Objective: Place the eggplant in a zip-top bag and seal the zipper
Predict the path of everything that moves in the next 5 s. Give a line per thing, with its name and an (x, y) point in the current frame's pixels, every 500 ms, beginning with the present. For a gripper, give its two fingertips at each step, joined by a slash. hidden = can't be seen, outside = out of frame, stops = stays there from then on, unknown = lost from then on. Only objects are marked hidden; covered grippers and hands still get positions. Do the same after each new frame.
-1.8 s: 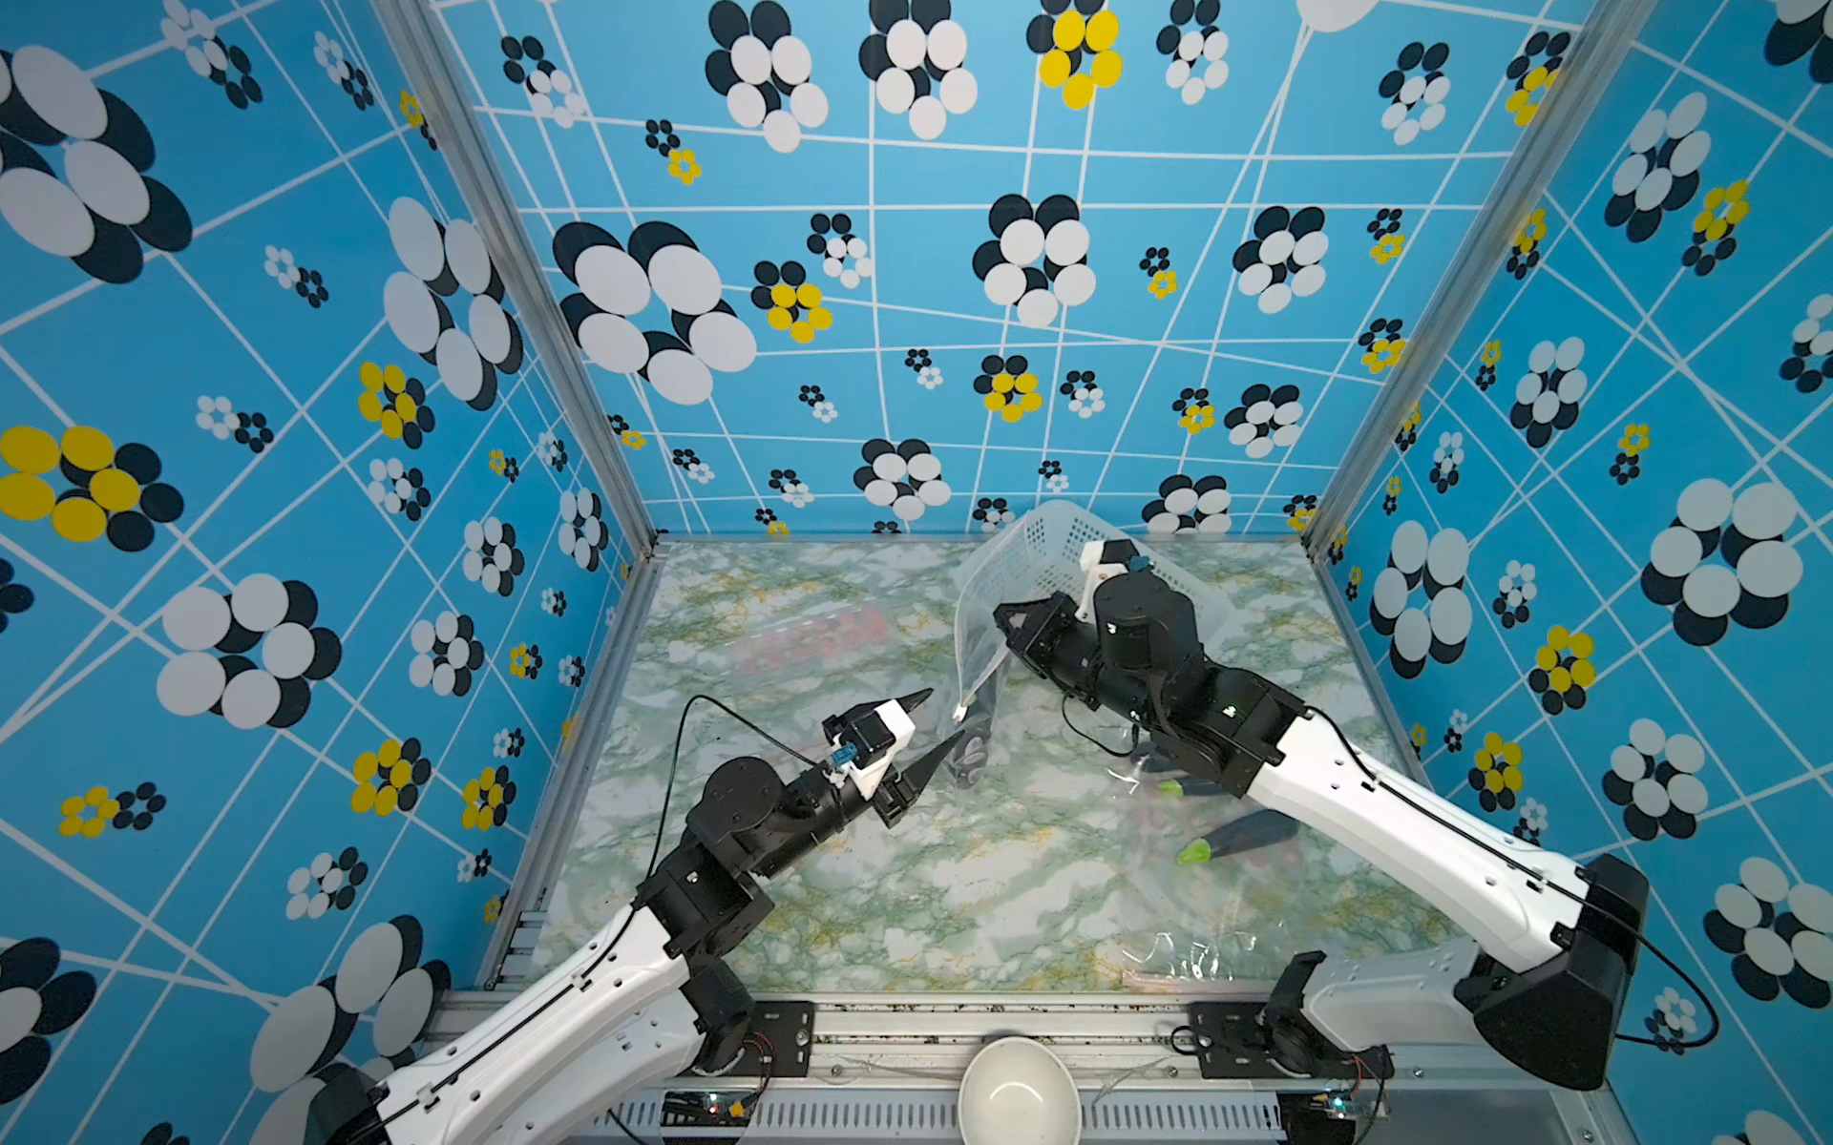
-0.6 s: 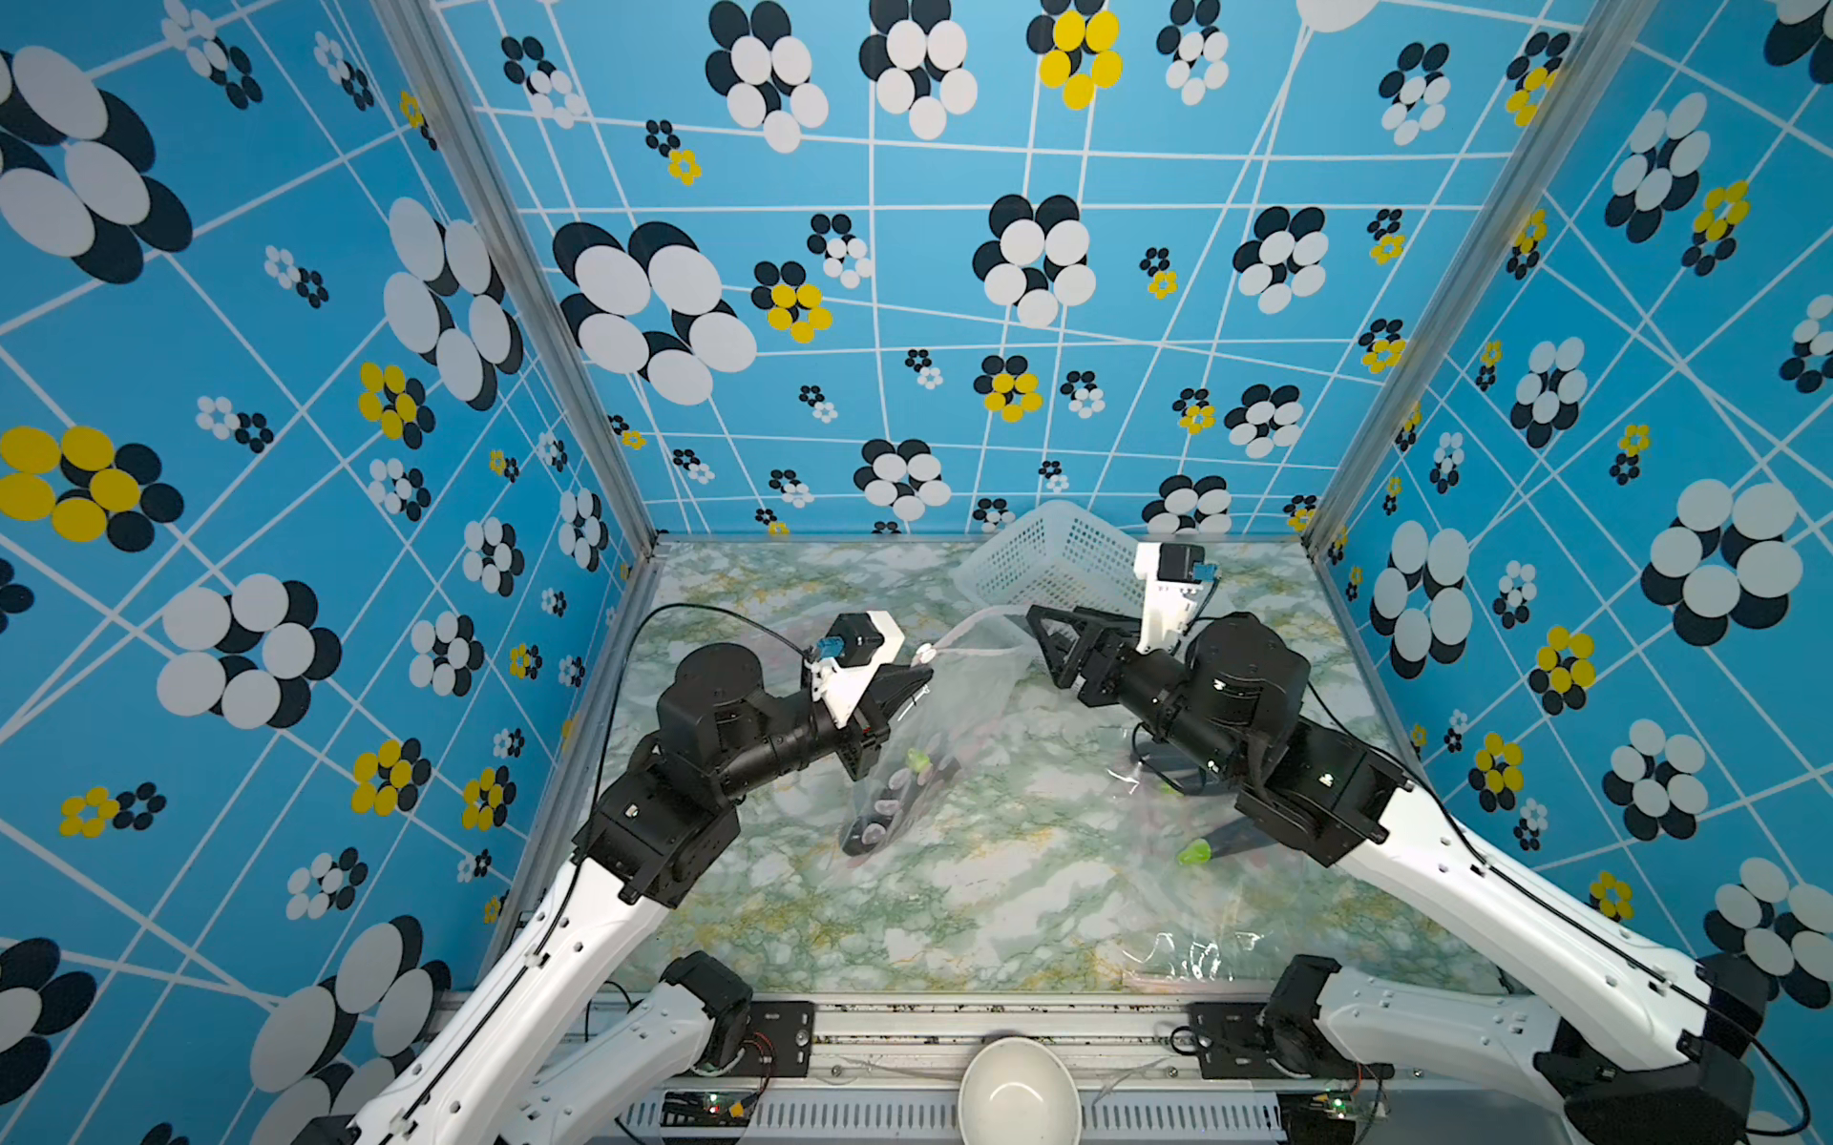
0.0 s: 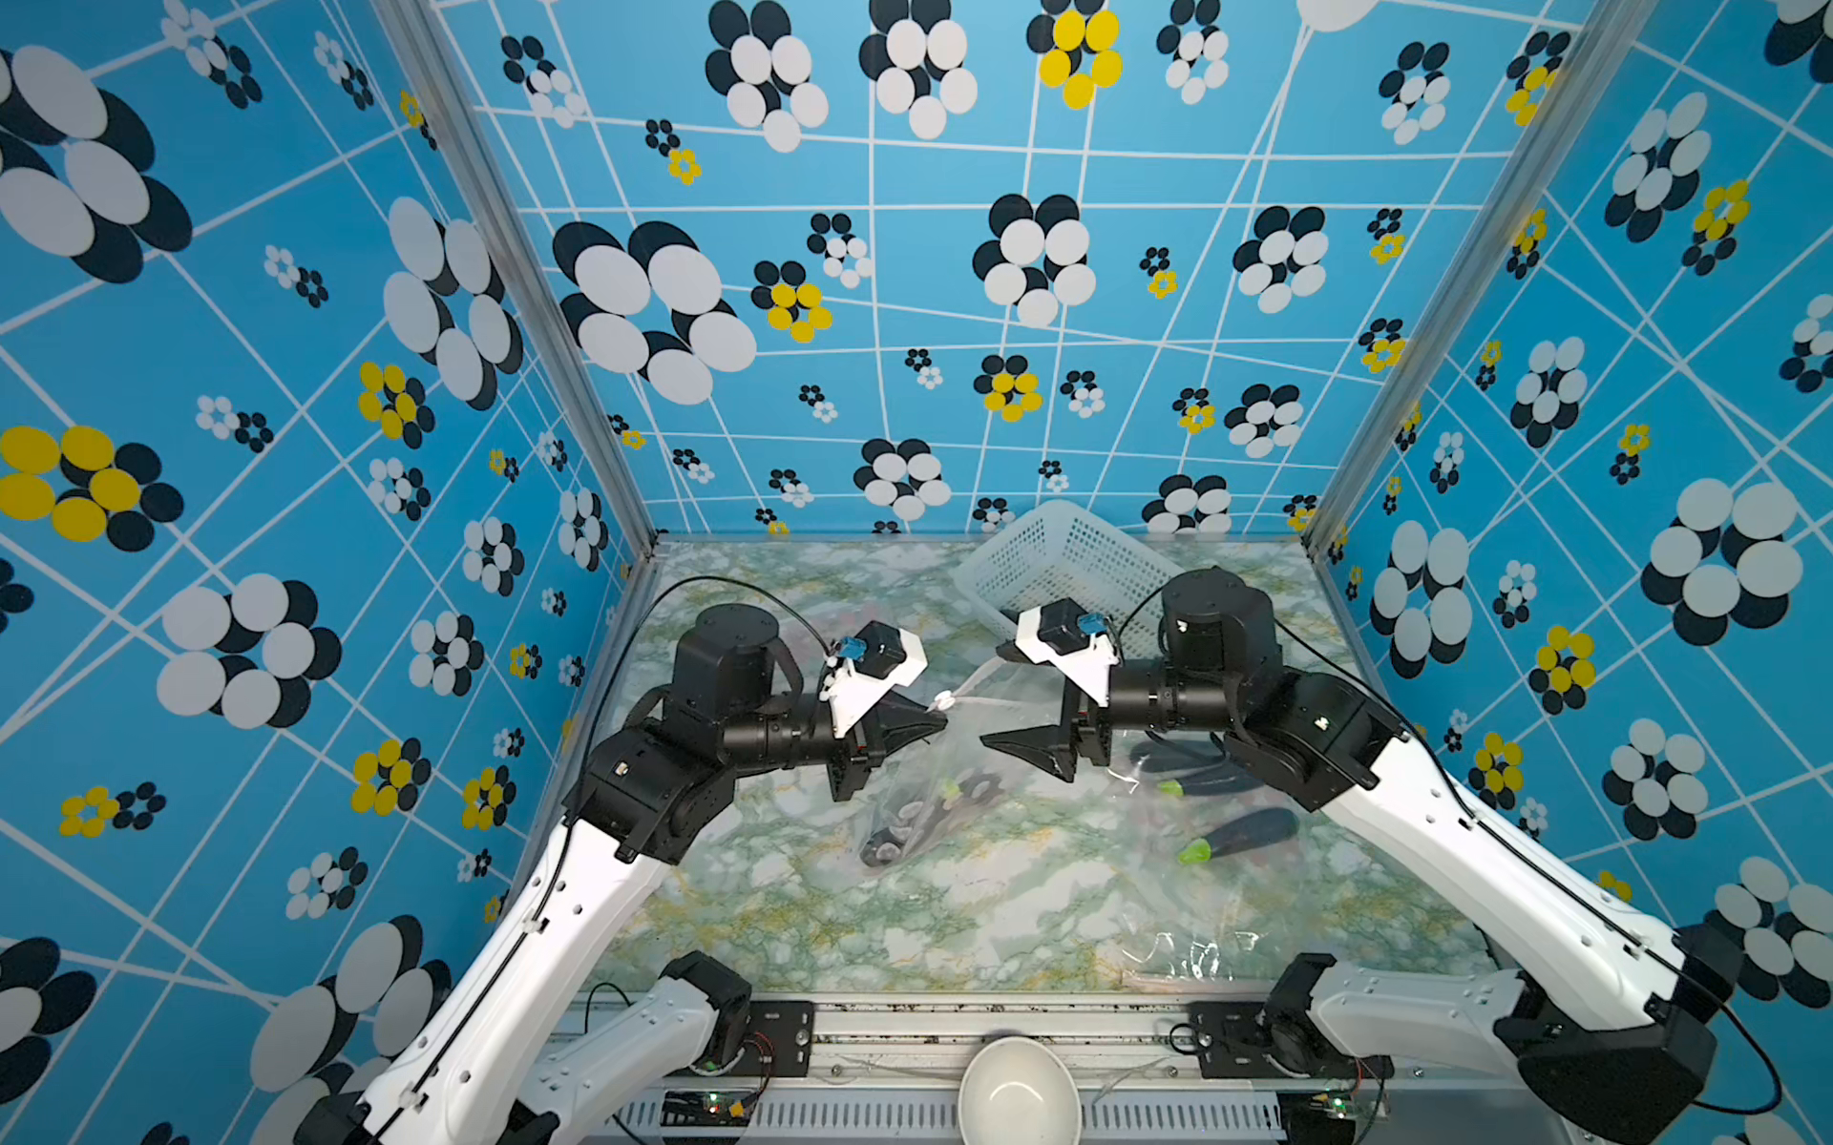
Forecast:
dotted zip-top bag with pink zipper: (942, 764) (936, 770) (959, 766) (984, 762) (1008, 759) (1008, 741) (1023, 727) (1034, 724) (1031, 714) (1017, 723) (1005, 729)
dark eggplant with green stem: (914, 822) (902, 833) (914, 821) (927, 808) (939, 796) (945, 784) (973, 768) (1006, 769) (1001, 756) (971, 769) (961, 777)
robot's left gripper: (947, 718)/(947, 718) (941, 725)/(941, 725) (927, 704)/(933, 721) (912, 731)/(913, 731) (896, 722)/(915, 756) (879, 755)/(902, 801) (879, 771)/(892, 798) (884, 770)/(884, 770) (883, 720)/(906, 764) (929, 649)/(951, 703) (977, 640)/(988, 673)
robot's right gripper: (982, 739)/(997, 656) (961, 740)/(955, 672) (968, 711)/(968, 710) (989, 699)/(989, 698) (1000, 696)/(1000, 695) (1035, 672)/(1034, 671) (1078, 651)/(1078, 650) (1102, 640)/(1102, 639) (1069, 642)/(1069, 641) (1024, 667)/(1024, 666) (1017, 666)/(1017, 665)

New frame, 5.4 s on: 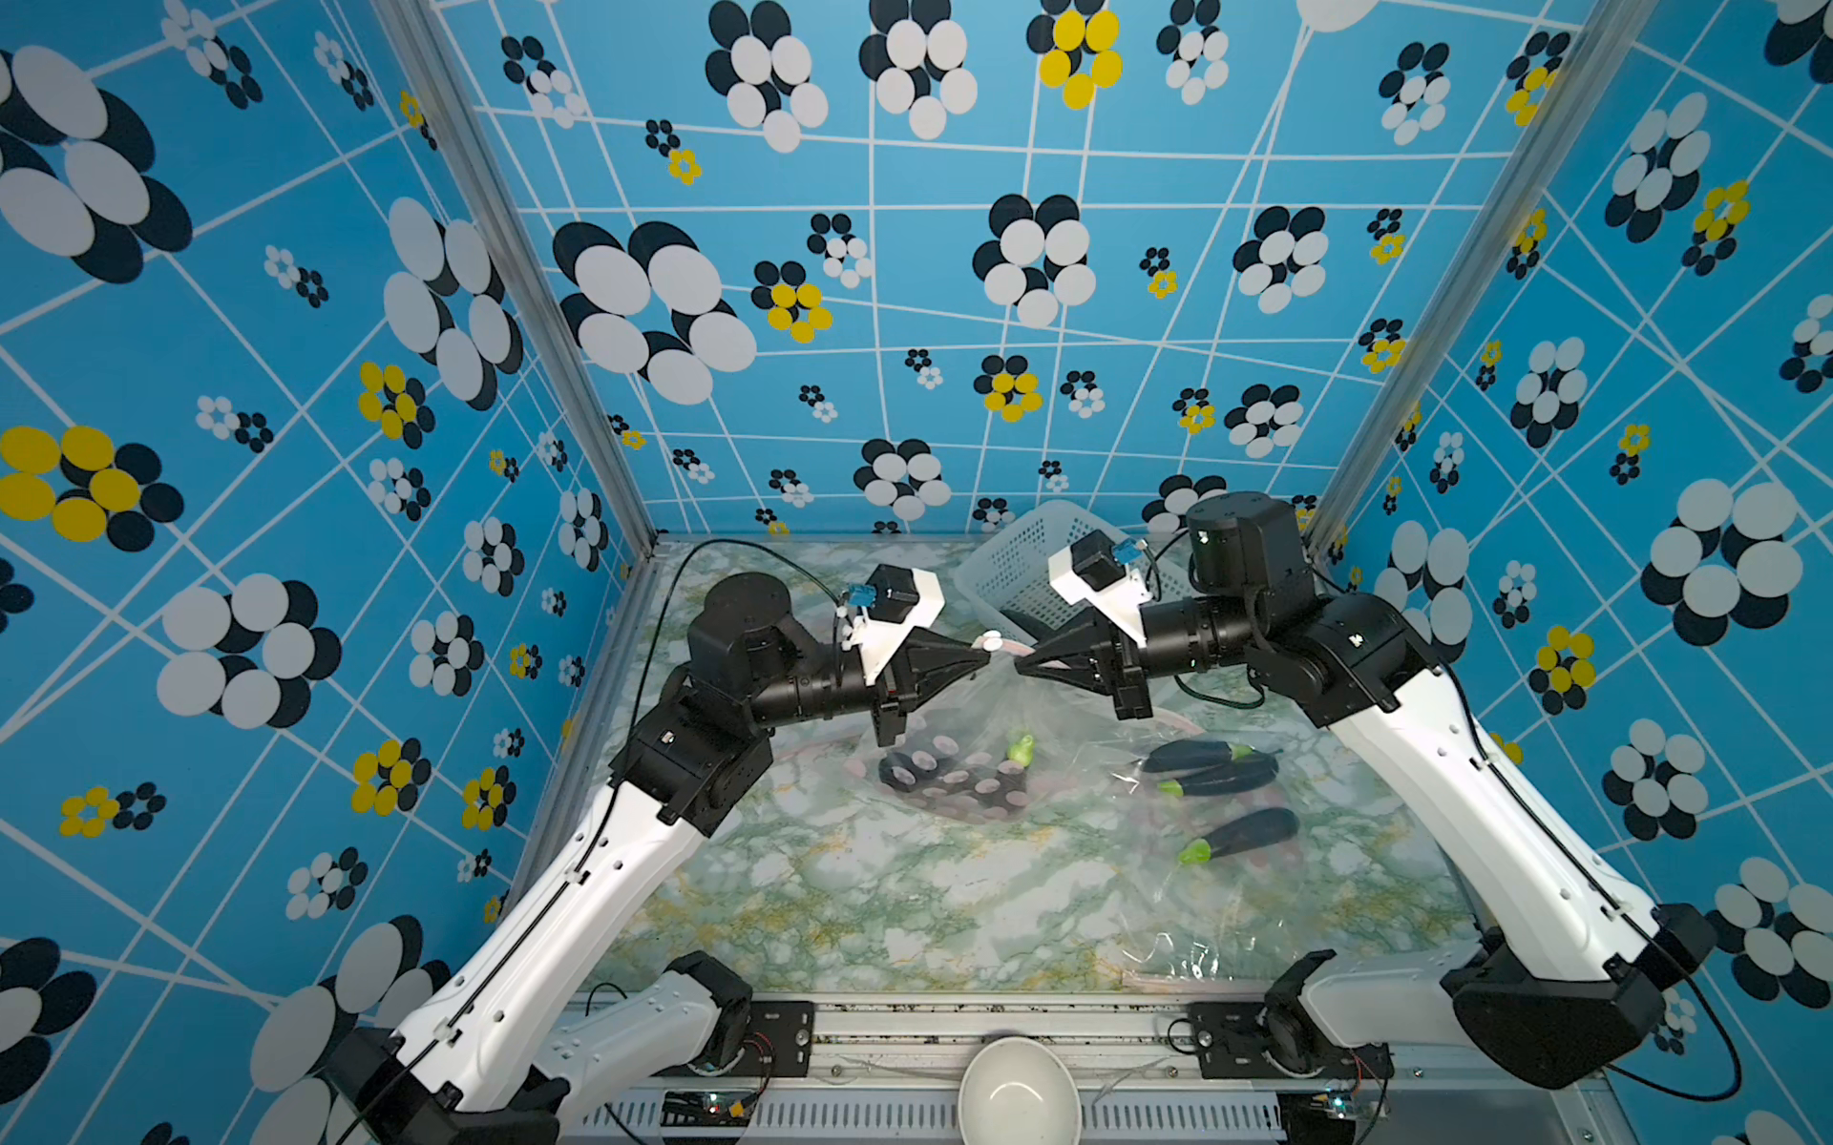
dotted zip-top bag with pink zipper: (1002, 724) (987, 731) (972, 723) (965, 730) (963, 732) (963, 733) (964, 735) (968, 737) (973, 742) stops
dark eggplant with green stem: (957, 770) (941, 784) (933, 775) stops
robot's left gripper: (987, 652)/(988, 655) (977, 644)/(977, 644) (970, 653)/(970, 653) (963, 667)/(963, 667) (963, 668)/(963, 668) (961, 670)/(961, 670) (963, 672)/(963, 672) (965, 672)/(965, 672) (965, 672)/(965, 672) (966, 671)/(966, 671) (949, 654)/(949, 654)
robot's right gripper: (1016, 667)/(1016, 667) (1017, 679)/(1020, 652) (1014, 653)/(1020, 621) (1004, 630)/(1013, 599) (993, 622)/(1001, 589) (965, 636)/(969, 597) (972, 680)/(970, 646) (965, 679)/(963, 664) (964, 675)/(963, 660) (969, 668)/(968, 664) (1003, 670)/(1003, 666)

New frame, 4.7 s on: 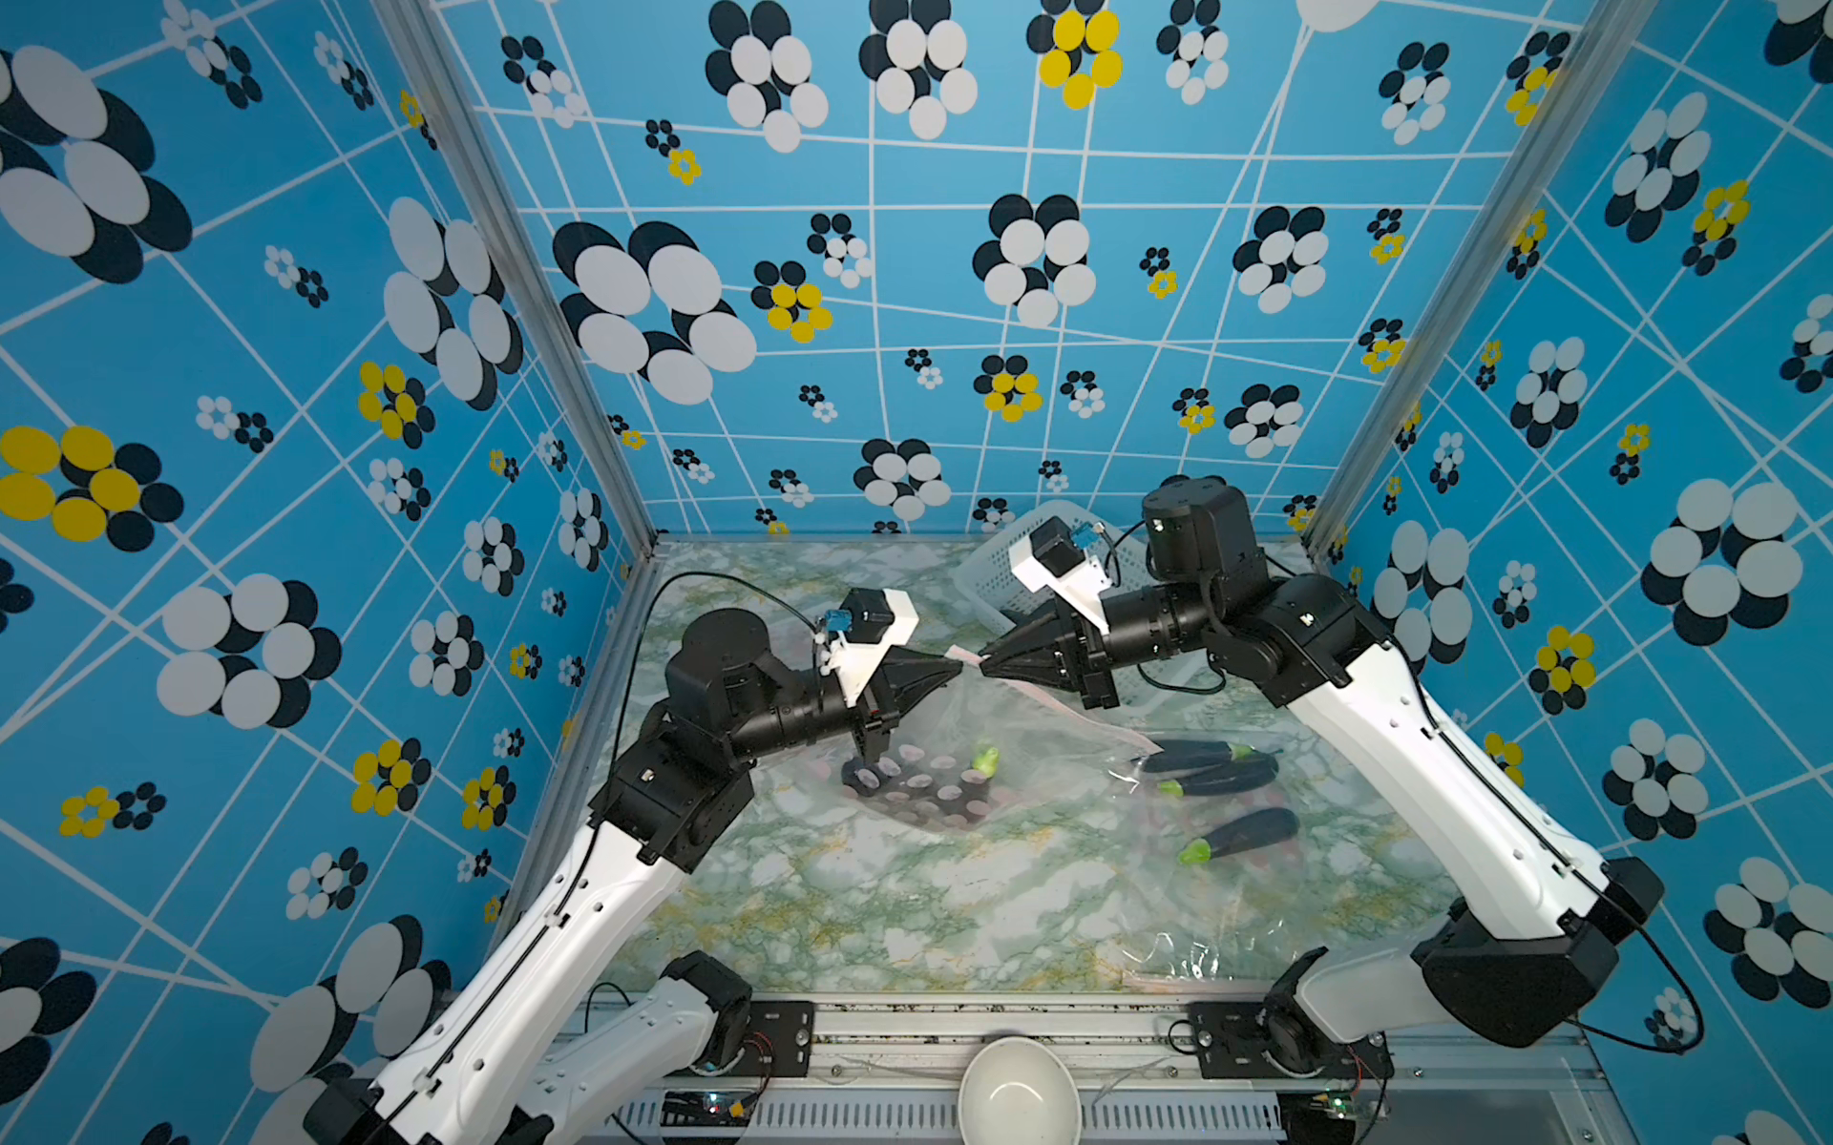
dotted zip-top bag with pink zipper: (985, 744) (988, 744) (955, 718) (935, 713) (918, 697) (935, 681) (930, 671) (907, 673) (941, 697) (952, 710) (984, 718)
dark eggplant with green stem: (919, 781) (919, 781) (894, 760) (868, 765) (849, 755) (904, 742) (937, 731) (894, 734) (901, 771) (908, 780) (942, 779)
robot's left gripper: (959, 662)/(959, 662) (947, 649)/(947, 649) (939, 640)/(939, 640) (898, 611)/(899, 611) (866, 604)/(866, 604) (884, 592)/(884, 592) (899, 600)/(899, 600) (913, 607)/(914, 607) (918, 612)/(918, 612) (932, 630)/(932, 630) (909, 603)/(926, 623)
robot's right gripper: (982, 668)/(982, 664) (1013, 673)/(1013, 668) (1025, 671)/(1026, 666) (1051, 672)/(1051, 668) (1069, 683)/(1070, 678) (1040, 658)/(1056, 616) (971, 634)/(985, 579) (951, 657)/(959, 598) (1027, 659)/(1054, 589) (983, 646)/(1004, 576) (982, 655)/(983, 654)

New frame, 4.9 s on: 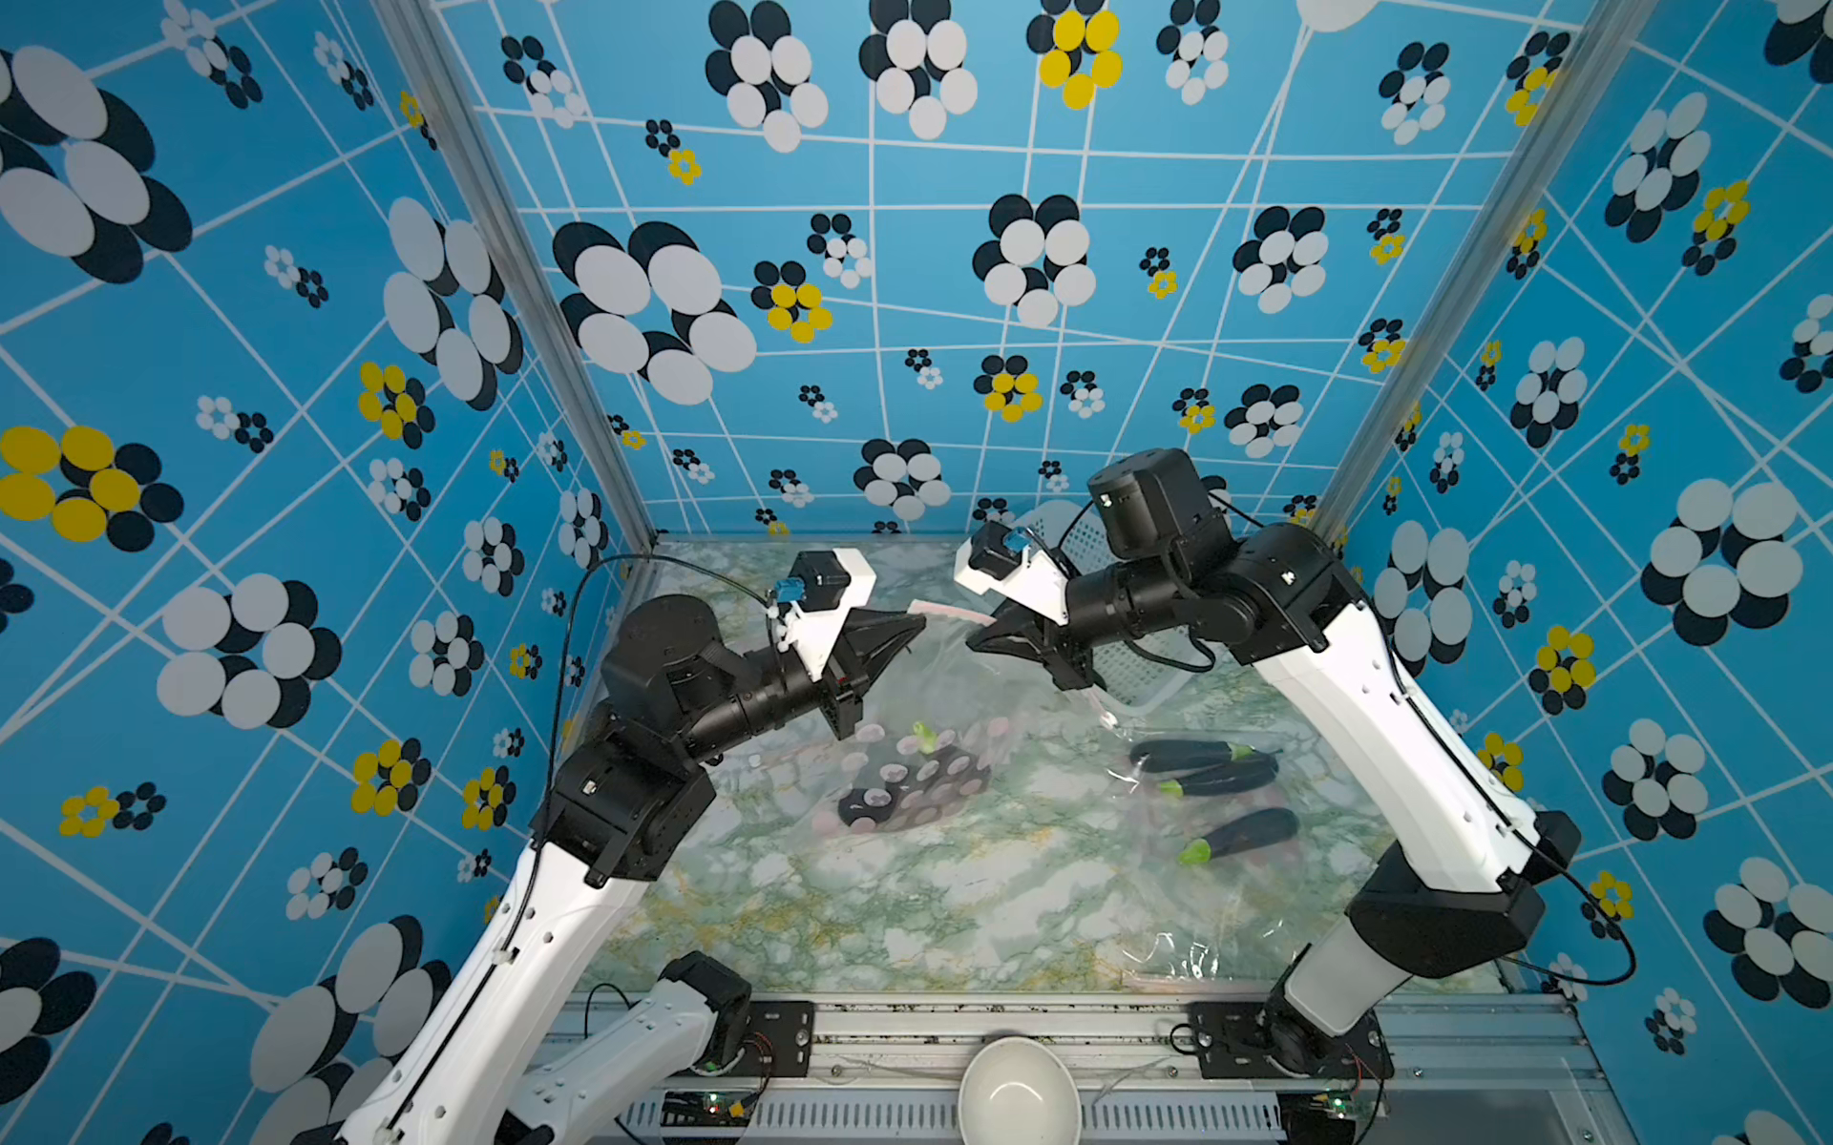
dotted zip-top bag with pink zipper: (957, 718) (1096, 715) (1235, 712) (1347, 719) (1353, 766) (1335, 763) (1215, 689) (1055, 716) (1045, 740) (1032, 789) (1008, 839)
dark eggplant with green stem: (914, 781) (1058, 769) (1202, 757) (1324, 755) (1354, 792) (1333, 784) (1168, 706) (1028, 753) stops
robot's left gripper: (920, 615)/(924, 621) (874, 586)/(916, 617) (881, 594)/(922, 617) (900, 589)/(939, 612) (905, 592)/(943, 615) (905, 593)/(943, 616) (871, 598)/(914, 612) (820, 601)/(863, 603) (812, 608)/(855, 608) (820, 620)/(860, 620) (836, 689)/(872, 684)
robot's right gripper: (971, 646)/(971, 645) (1076, 632)/(1077, 632) (1264, 621)/(1265, 621) (1455, 637)/(1456, 637) (1393, 675)/(1394, 674) (1347, 671)/(1348, 670) (1210, 600)/(1210, 599) (1060, 614)/(1060, 613) (1007, 642)/(1007, 641) (1014, 836)/(1010, 812) (996, 855)/(1012, 809)

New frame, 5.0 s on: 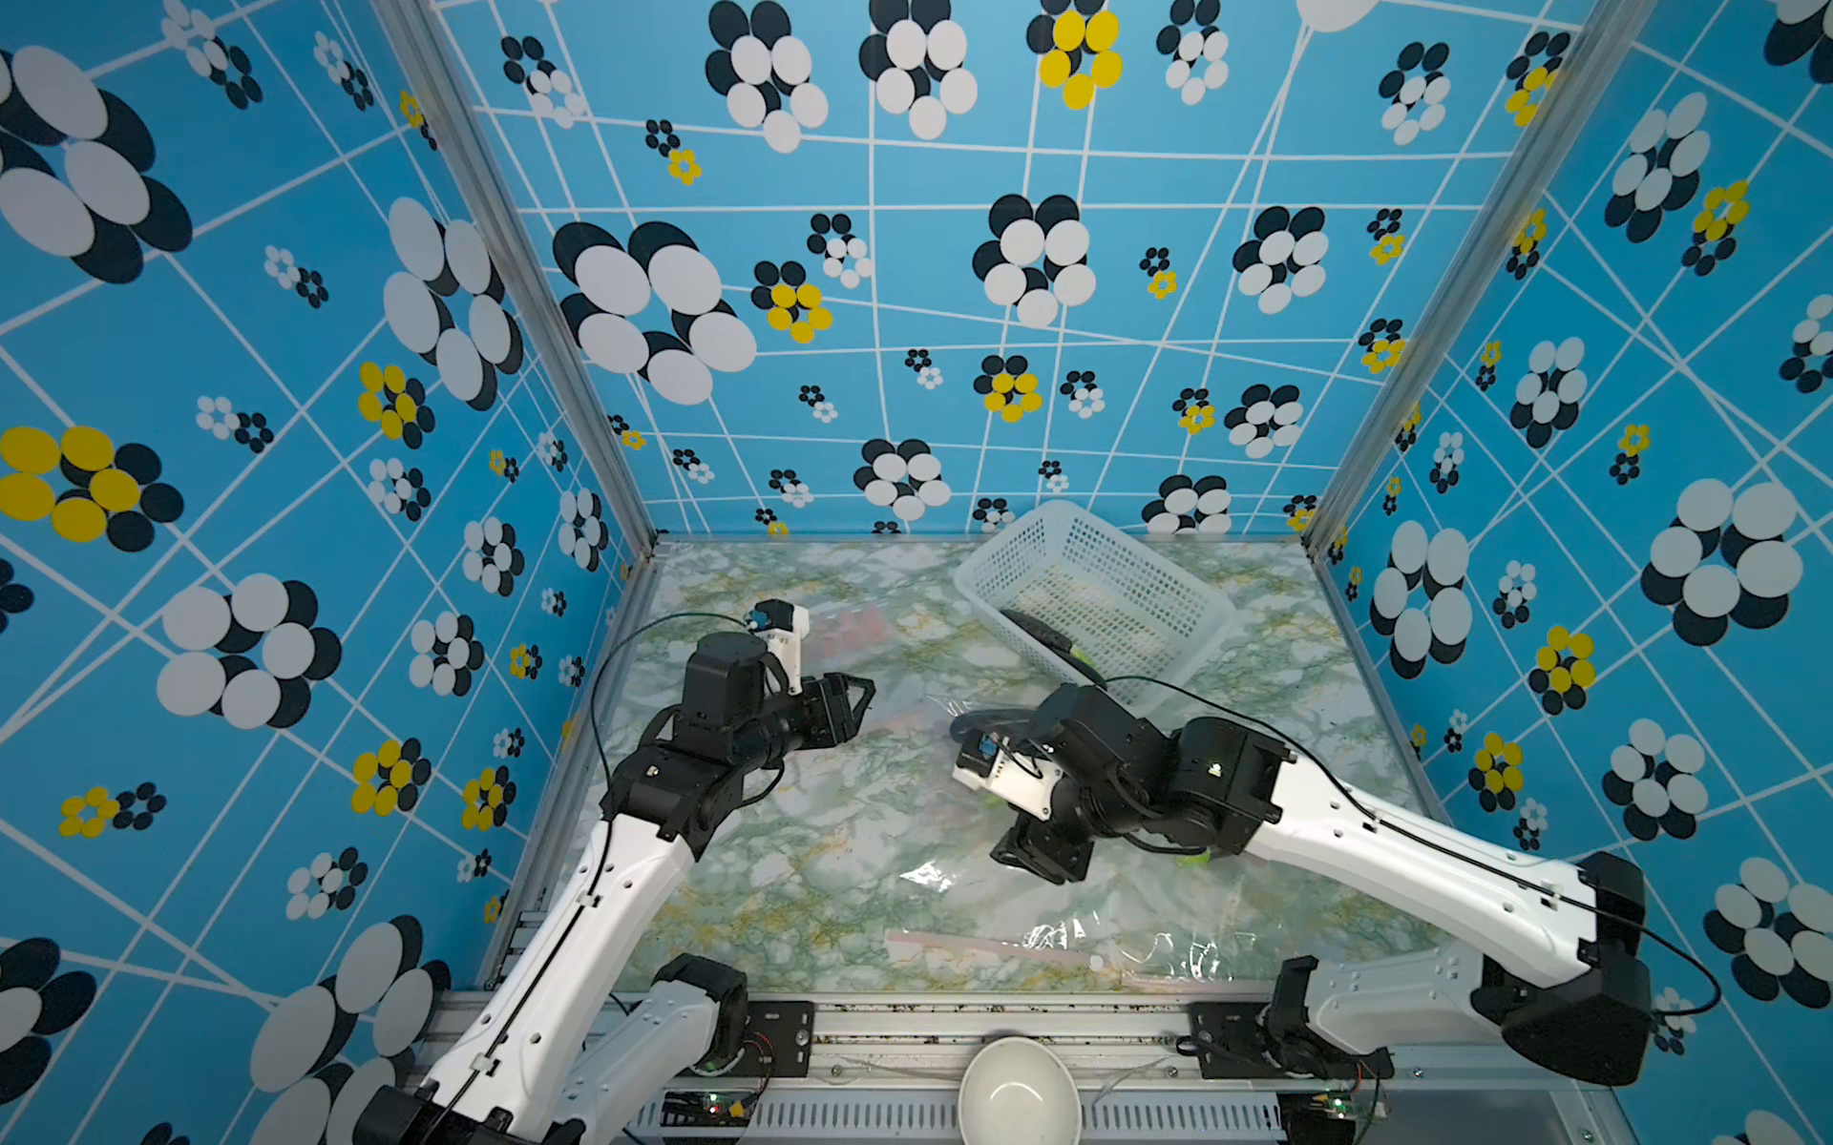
dark eggplant with green stem: (1017, 747) (1028, 760) (1037, 773) stops
empty clear zip-top bag: (819, 673) (819, 673) (819, 673) (819, 673) (819, 673) (819, 673) (819, 673) (819, 673) (814, 671) (792, 669) (786, 696)
robot's left gripper: (836, 689)/(872, 684) (794, 697)/(828, 679) (781, 707)/(818, 693) (781, 692)/(817, 714) (790, 714)/(814, 742) (796, 717)/(822, 749) (798, 714)/(817, 733) (803, 716)/(816, 727) (810, 732)/(810, 733) (811, 694)/(812, 694) (832, 737)/(832, 737)
robot's right gripper: (996, 855)/(1012, 809) (938, 699)/(974, 691) (919, 727)/(952, 717) (924, 705)/(958, 693) (946, 718)/(982, 705) (948, 712)/(983, 699) (949, 719)/(984, 705) (949, 722)/(983, 707) (951, 716)/(986, 701) (943, 707)/(975, 700) (896, 711)/(924, 712)

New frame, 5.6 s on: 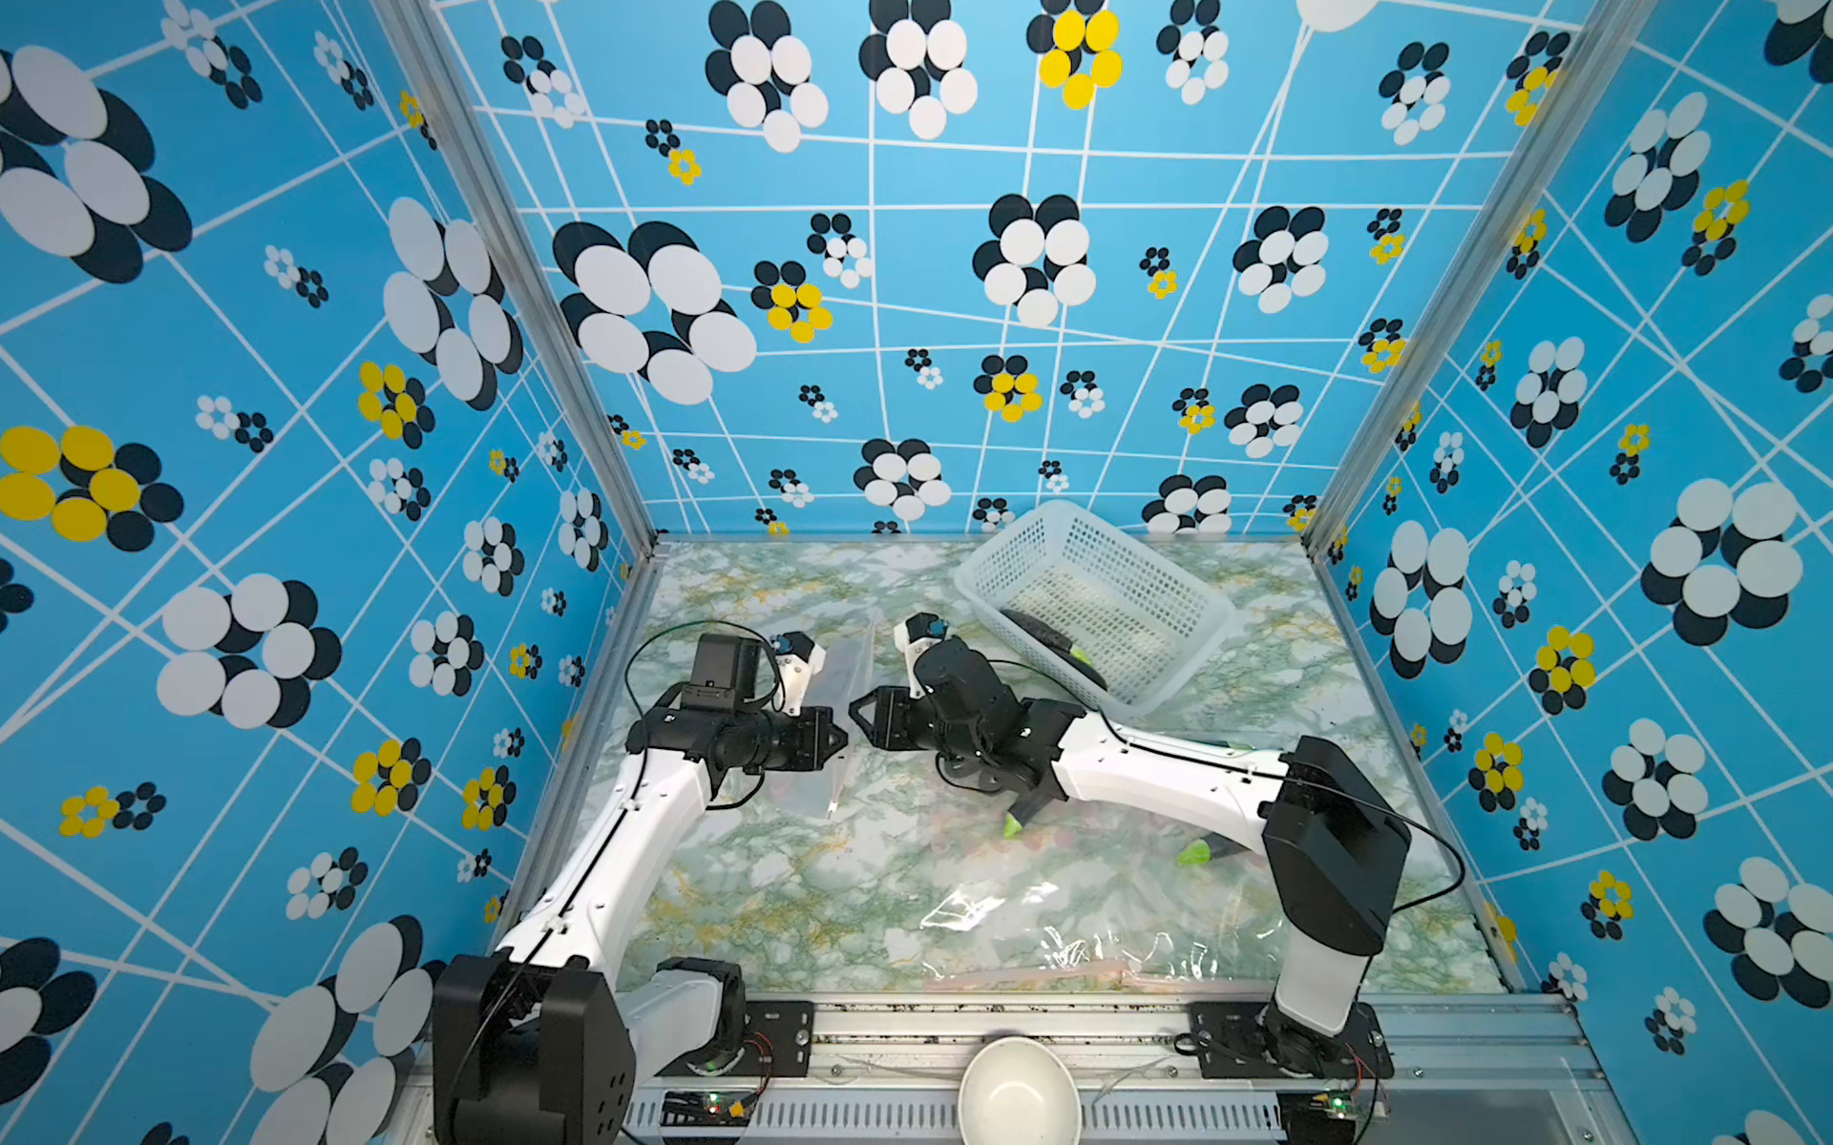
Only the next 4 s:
empty clear zip-top bag: (779, 727) (785, 733) (791, 739) (796, 741) (802, 743) (806, 746) (807, 749) (781, 751) (793, 789)
robot's left gripper: (846, 737)/(846, 737) (854, 739)/(854, 739) (842, 731)/(854, 731) (840, 714)/(857, 715) (841, 717)/(841, 717) (818, 689)/(818, 689) (815, 706)/(815, 706) (760, 648)/(760, 648) (825, 750)/(825, 750)
robot's right gripper: (851, 709)/(875, 710) (864, 698)/(883, 699) (876, 708)/(877, 708) (869, 707)/(869, 708) (867, 710)/(867, 710) (918, 722)/(918, 723) (900, 731)/(907, 733) (791, 667)/(796, 668) (893, 760)/(898, 760)

